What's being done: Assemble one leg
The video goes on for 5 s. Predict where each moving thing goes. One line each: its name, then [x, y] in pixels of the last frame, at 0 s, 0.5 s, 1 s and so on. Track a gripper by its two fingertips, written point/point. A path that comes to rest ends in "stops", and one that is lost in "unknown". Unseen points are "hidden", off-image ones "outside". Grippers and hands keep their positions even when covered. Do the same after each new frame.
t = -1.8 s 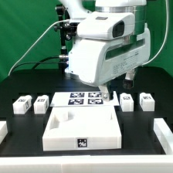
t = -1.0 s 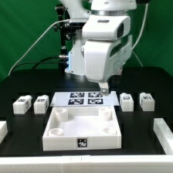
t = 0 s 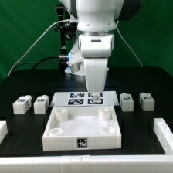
white square tabletop: [82, 128] [82, 127] [82, 127] [81, 127] [78, 125] [80, 126] [104, 135] [118, 139] [124, 140] stops
gripper: [97, 99]/[97, 89] [90, 111]/[91, 100] [83, 115]/[85, 103] [83, 111]/[84, 106] [84, 109]/[84, 108] [84, 109]/[85, 108] [107, 118]/[107, 117] [114, 122]/[114, 121] [120, 122]/[120, 121] [120, 128]/[118, 116] [120, 129]/[118, 115]

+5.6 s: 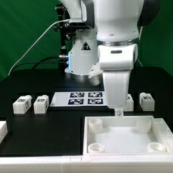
white table leg with tags: [147, 102] [147, 102] [147, 102] [147, 102] [147, 102] [147, 102] [147, 102] [147, 102] [149, 101] [150, 101] [150, 100]
gripper: [119, 116]/[120, 103] [138, 108]/[151, 98] [137, 106]/[160, 99] [142, 103]/[167, 99] [141, 98]/[165, 95] [141, 99]/[165, 95] [142, 100]/[165, 97] [142, 103]/[164, 100] [142, 103]/[160, 100] [146, 103]/[156, 101] [146, 101]/[156, 99]

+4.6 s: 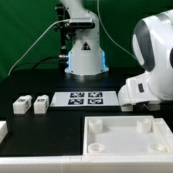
white table leg with tags: [150, 101] [150, 99] [150, 84] [140, 73] [143, 79] [151, 89] [153, 95] [155, 107] [155, 117] [157, 125] [157, 128]
gripper: [146, 103]/[156, 101] [146, 100]/[156, 98] [144, 86]/[155, 83] [134, 71]/[147, 69] [131, 77]/[144, 75] [147, 90]/[163, 86] [146, 91]/[162, 88] [147, 107]/[163, 103] [148, 121]/[164, 117] [149, 129]/[165, 125] [149, 129]/[164, 126]

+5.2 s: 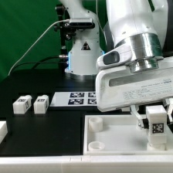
white table leg with tags: [157, 128] [154, 128] [152, 128] [152, 128] [152, 128] [152, 128] [152, 128] [152, 128] [154, 128] [156, 129] [159, 129]
gripper: [149, 128]/[164, 126] [149, 129]/[165, 128] [139, 130]/outside [139, 130]/outside [134, 118]/[171, 114] [137, 119]/outside [134, 128]/[170, 122] [143, 126]/[160, 124] [146, 124]/[160, 127] [150, 123]/[154, 130] [150, 121]/[159, 133]

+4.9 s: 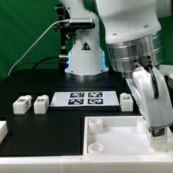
white table leg with tags: [158, 129] [163, 129] [162, 129] [160, 129] [156, 128] [158, 130] [159, 130] [159, 130] [159, 130] [157, 130] [158, 131]
gripper: [149, 121]/[156, 133] [150, 112]/outside [140, 120]/outside [142, 124]/[170, 125] [150, 123]/[165, 126] [156, 123]/[159, 131] [154, 120]/[168, 134] [145, 122]/outside [138, 126]/[171, 127] [148, 125]/[162, 128] [152, 124]/[155, 131]

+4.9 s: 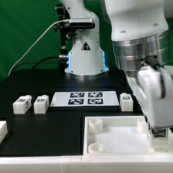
gripper: [151, 124]/[157, 131] [152, 123]/[153, 134] [148, 120]/outside [139, 125]/outside [149, 125]/[167, 128] [152, 124]/[164, 129] [159, 124]/[159, 132] [151, 124]/[165, 137] [145, 126]/outside [144, 127]/outside [153, 126]/[166, 130]

